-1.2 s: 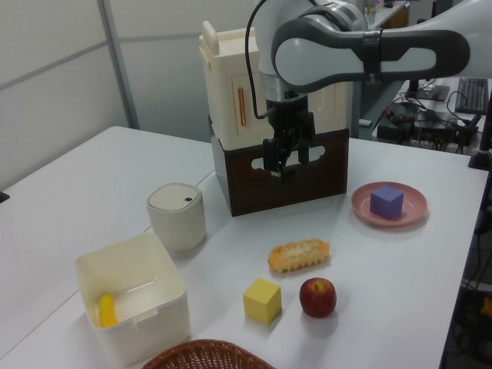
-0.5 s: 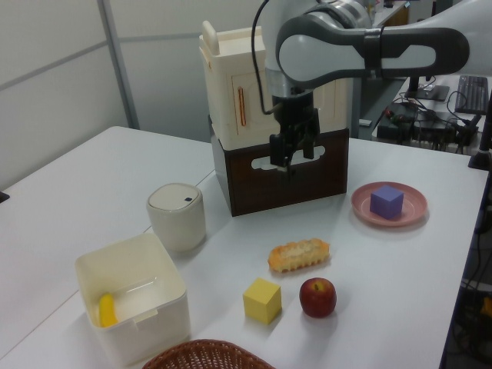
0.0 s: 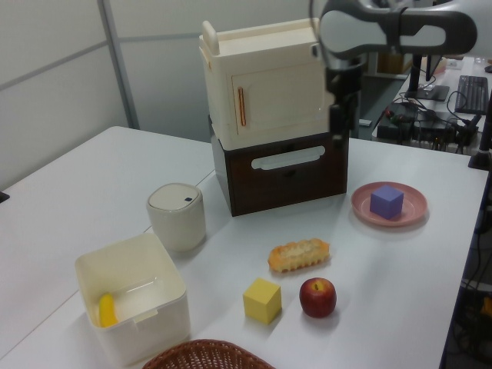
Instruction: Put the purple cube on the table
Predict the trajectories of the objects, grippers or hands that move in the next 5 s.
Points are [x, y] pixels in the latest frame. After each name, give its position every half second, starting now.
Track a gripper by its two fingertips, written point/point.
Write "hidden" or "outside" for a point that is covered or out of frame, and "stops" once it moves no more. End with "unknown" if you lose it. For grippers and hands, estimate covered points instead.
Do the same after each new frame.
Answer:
purple cube: [387, 202] [387, 202] [387, 202] [387, 202] [387, 202] [387, 202] [383, 194] [344, 206] [294, 226] [279, 255] [271, 275]
gripper: [348, 131]/[337, 148] [395, 120]/[389, 136] [408, 137]/[390, 150] [404, 164]/[382, 176] [394, 187]/[374, 199] [394, 193]/[376, 205] [392, 191]/[381, 200] [350, 188]/[340, 199] [299, 218]/[290, 231] [283, 243]/[274, 262] [267, 226]/[251, 251]

